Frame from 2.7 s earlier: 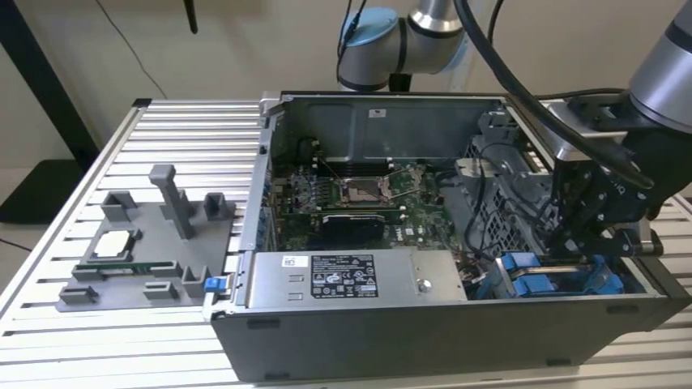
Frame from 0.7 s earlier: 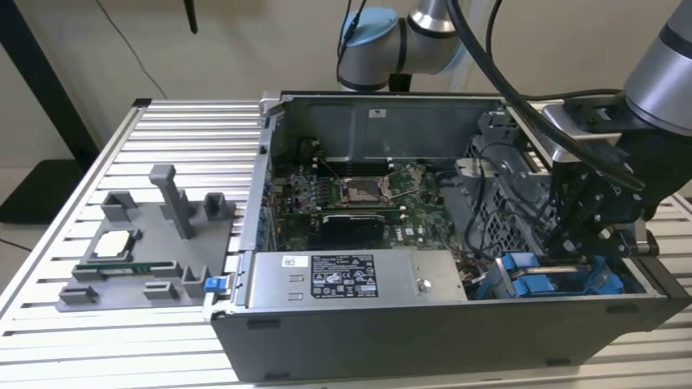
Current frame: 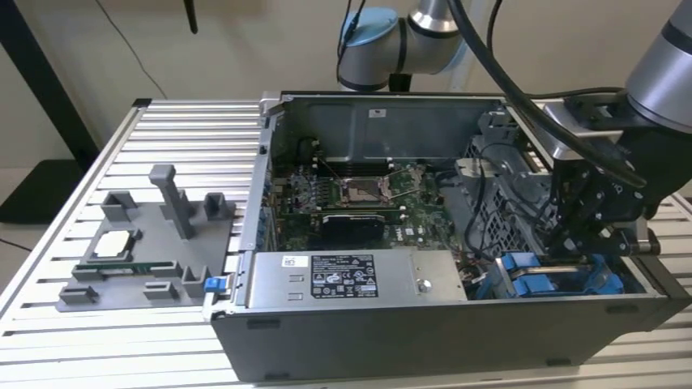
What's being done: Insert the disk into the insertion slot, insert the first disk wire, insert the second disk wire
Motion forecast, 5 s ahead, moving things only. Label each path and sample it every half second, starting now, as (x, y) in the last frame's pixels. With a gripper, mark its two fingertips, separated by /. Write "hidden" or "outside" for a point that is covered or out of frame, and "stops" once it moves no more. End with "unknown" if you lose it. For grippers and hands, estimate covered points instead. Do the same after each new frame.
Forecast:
gripper: (556, 250)/(556, 250) (556, 249)/(556, 249) (555, 248)/(555, 248) (556, 248)/(556, 248) (556, 248)/(556, 248) (556, 249)/(556, 249) (555, 250)/(555, 250) (554, 254)/(554, 254) (544, 214)/(580, 281) (552, 201)/(592, 268) (558, 192)/(600, 259)

